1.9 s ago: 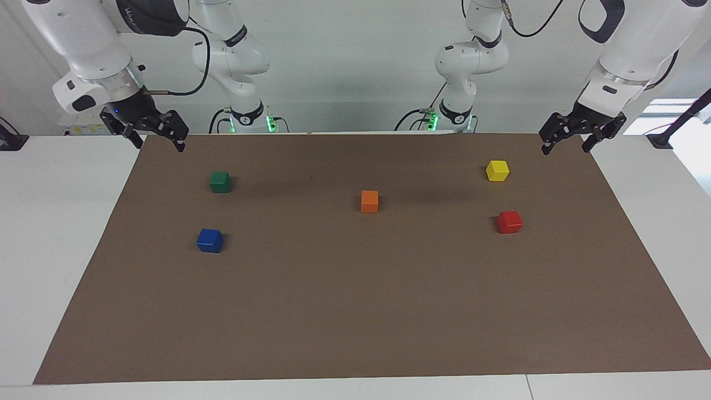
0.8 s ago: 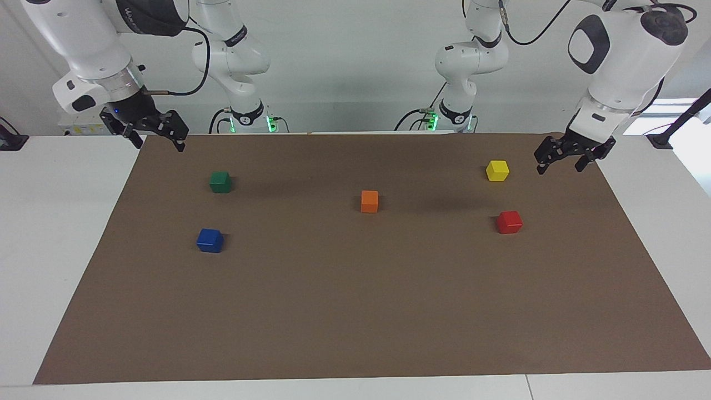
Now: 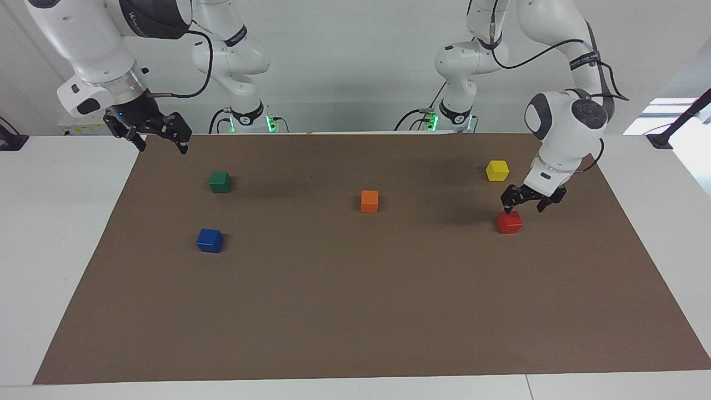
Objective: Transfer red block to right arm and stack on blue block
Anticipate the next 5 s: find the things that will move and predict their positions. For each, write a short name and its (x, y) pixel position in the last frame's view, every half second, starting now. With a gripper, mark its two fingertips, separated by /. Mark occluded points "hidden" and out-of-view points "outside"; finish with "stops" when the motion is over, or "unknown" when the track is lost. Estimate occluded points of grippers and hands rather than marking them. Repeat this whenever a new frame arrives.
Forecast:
red block: (509, 222) (509, 222) (509, 222) (511, 223) (507, 211) (478, 182) (427, 147) (391, 131) (368, 125) (360, 130) (357, 136)
robot's left gripper: (509, 212)/(539, 210) (502, 218)/(531, 217) (497, 223)/(526, 222) (500, 227)/(516, 226) (505, 218)/(519, 213) (476, 189)/(483, 178) (419, 157)/(420, 141) (389, 145)/(387, 127) (374, 133)/(369, 116) (358, 141)/(352, 126) (356, 150)/(349, 136)
robot's right gripper: (144, 147)/(183, 150) (187, 172)/(221, 162) (230, 177)/(247, 154) (261, 168)/(256, 140) (299, 158)/(280, 136) (329, 148)/(308, 126) (346, 146)/(323, 125) (358, 143)/(334, 121) (359, 150)/(336, 128) stops

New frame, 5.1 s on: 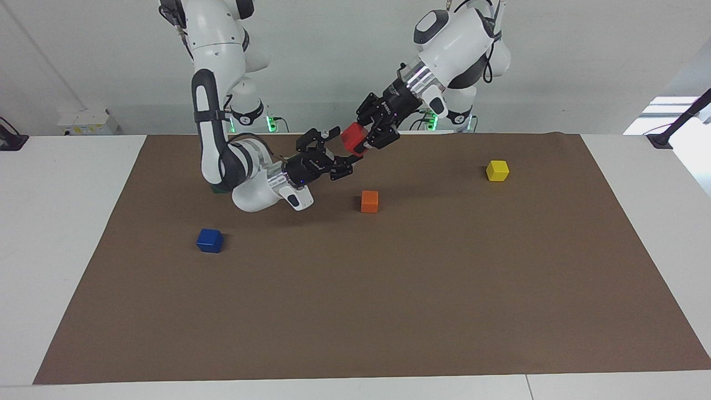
red block: (355, 138) (349, 138) (347, 139) (347, 139) (350, 143) (360, 147) (362, 158) (351, 165) (306, 179) (271, 171) (242, 160)
robot's left gripper: (356, 151)/(349, 136) (346, 149)/(340, 135) (346, 150)/(340, 136) (347, 151)/(340, 136) (359, 154)/(346, 130) (421, 174)/(400, 149) (468, 188)/(450, 168) (507, 187)/(503, 168) (532, 164)/(545, 146) (540, 160)/(565, 147) (537, 154)/(569, 146)
robot's right gripper: (362, 152)/(341, 130) (362, 155)/(341, 132) (362, 150)/(350, 136) (363, 151)/(350, 137) (363, 154)/(351, 140) (363, 161)/(352, 148) (366, 174)/(357, 161) (351, 181)/(350, 168) (298, 195)/(304, 187) (259, 184)/(273, 182) (227, 168)/(244, 169)

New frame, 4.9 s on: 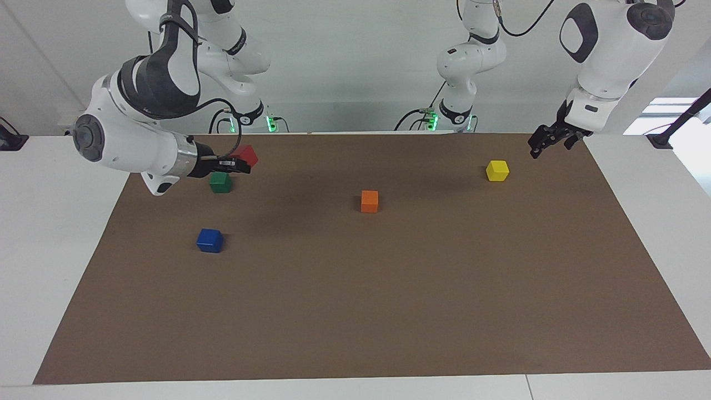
red block: (246, 158) (212, 182) (173, 221) (184, 228) (188, 229) (195, 235) (198, 237) stops
robot's left gripper: (536, 155)/(567, 147) (540, 149)/(575, 143) (544, 143)/(579, 136) stops
robot's right gripper: (231, 169)/(248, 169) (193, 193)/(214, 195) (156, 228)/(182, 228) (168, 235)/(193, 234) (172, 232)/(195, 232) (180, 238)/(201, 239) (182, 242)/(202, 243) (183, 238)/(203, 242) stops

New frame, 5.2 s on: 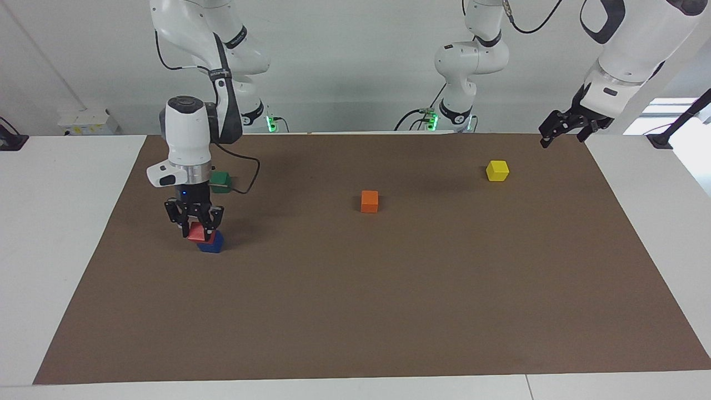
robot's right gripper: (187, 236)/(206, 240) (188, 238)/(207, 241) (188, 238)/(207, 241) (184, 235)/(212, 240) (178, 230)/(210, 237) (179, 204)/(213, 211) (161, 179)/(200, 183) (146, 142)/(187, 145) (155, 140)/(194, 141) stops

